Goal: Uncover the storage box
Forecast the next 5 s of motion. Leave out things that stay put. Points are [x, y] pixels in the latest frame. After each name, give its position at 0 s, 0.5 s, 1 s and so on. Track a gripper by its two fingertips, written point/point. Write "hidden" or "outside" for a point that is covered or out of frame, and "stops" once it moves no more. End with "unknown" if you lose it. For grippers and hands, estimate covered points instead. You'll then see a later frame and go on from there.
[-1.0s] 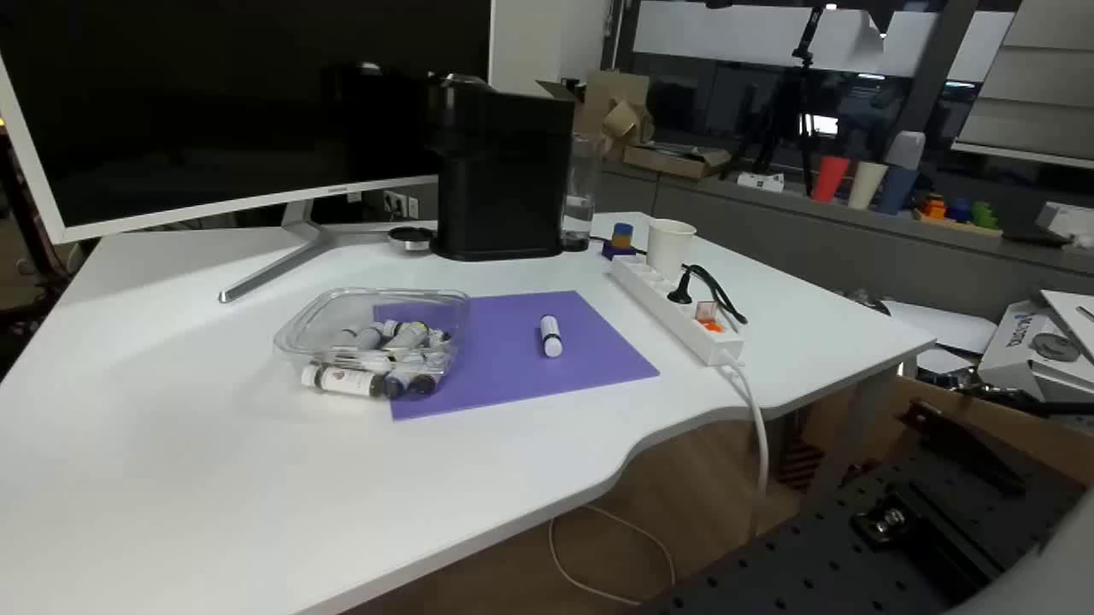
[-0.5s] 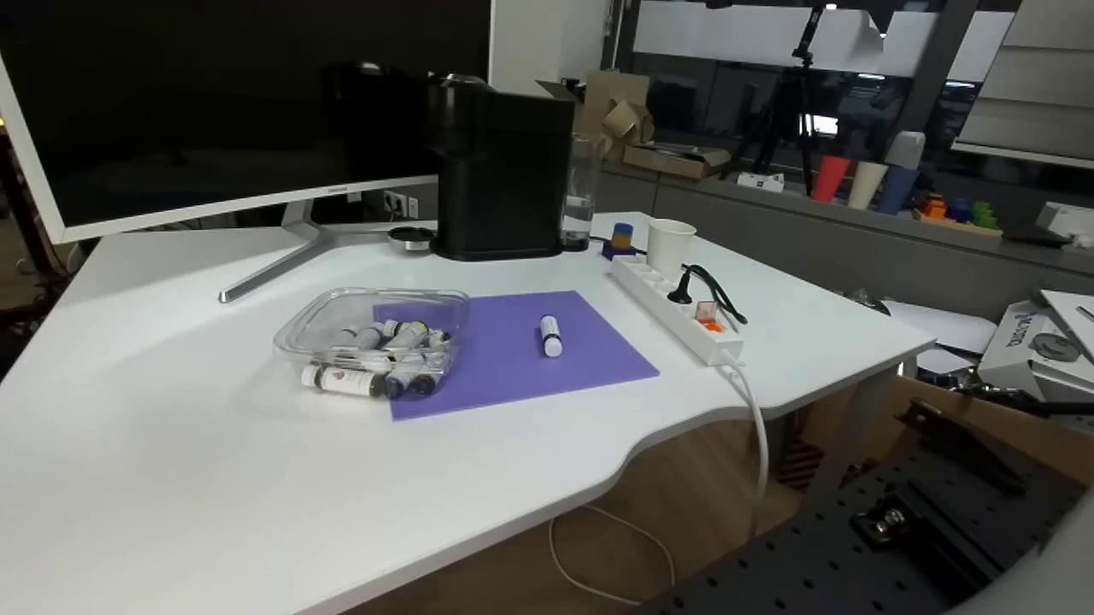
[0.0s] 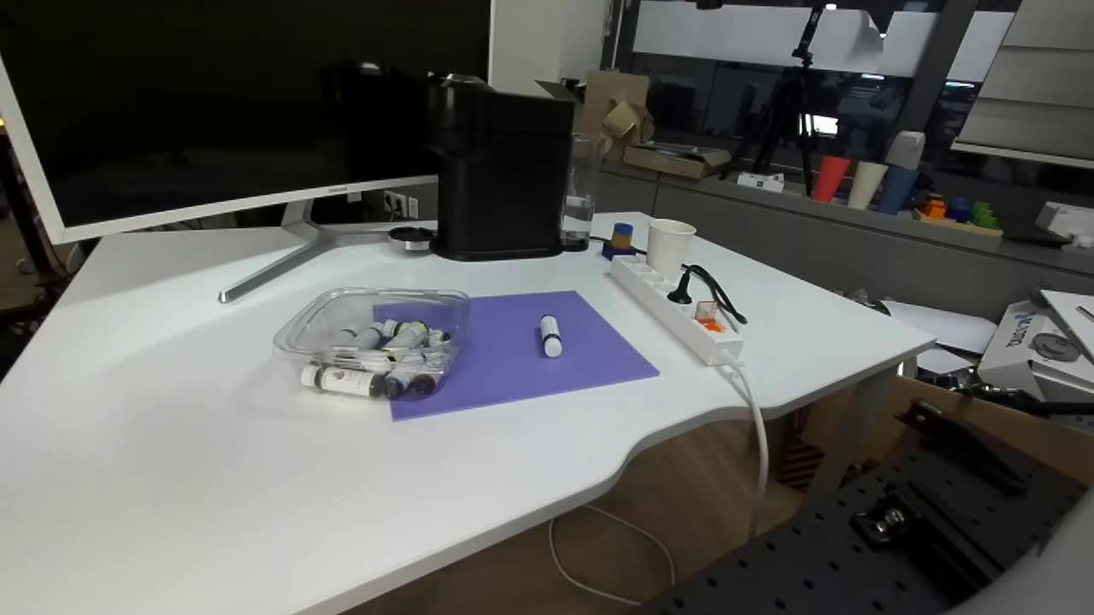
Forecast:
gripper: [701, 8]/outside [606, 101]/[548, 125] [539, 215]/[510, 264] [542, 221]/[521, 274] [527, 259]/[524, 322] [481, 287]/[476, 356] [453, 302]/[440, 373] [443, 303]/[426, 373] [449, 314]/[425, 382] [443, 300]/[415, 364] [449, 289]/[422, 351]

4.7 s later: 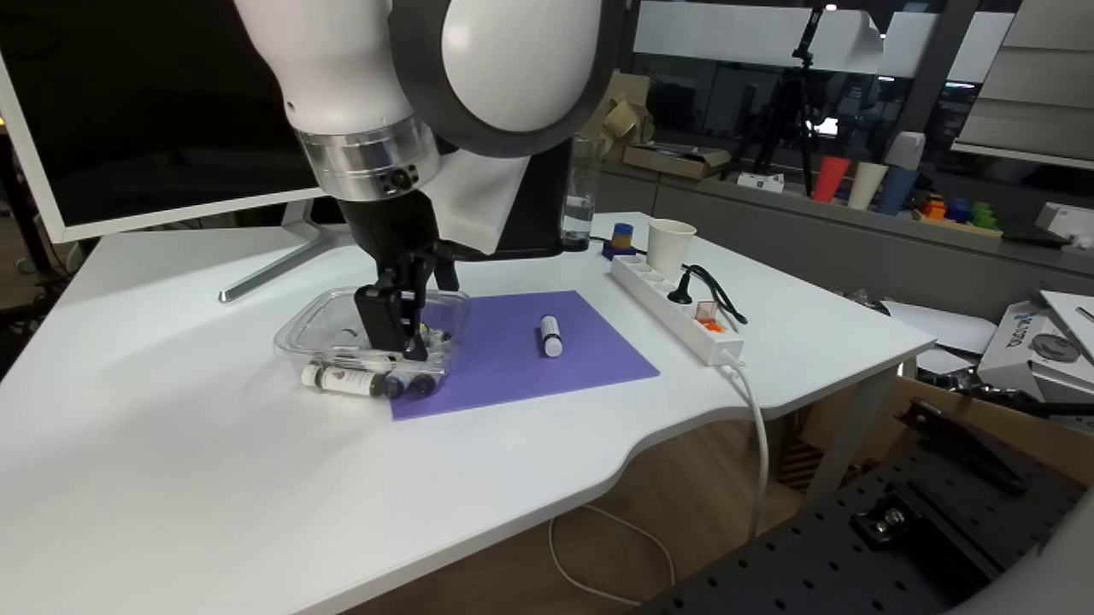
clear plastic lid: [374, 323] [374, 323] [374, 323] [374, 323] [375, 321] [376, 319] [382, 292] [392, 254] [406, 243] [421, 289] [421, 292]
gripper: [445, 290]/[417, 353] [450, 290]/[423, 352] [459, 296]/[435, 356] [463, 298]/[444, 358] [460, 297]/[442, 358] [460, 293]/[447, 353] [447, 280]/[430, 341] [431, 225]/[404, 282] [453, 158]/[424, 211] [481, 98]/[446, 148] [494, 52]/[452, 97]

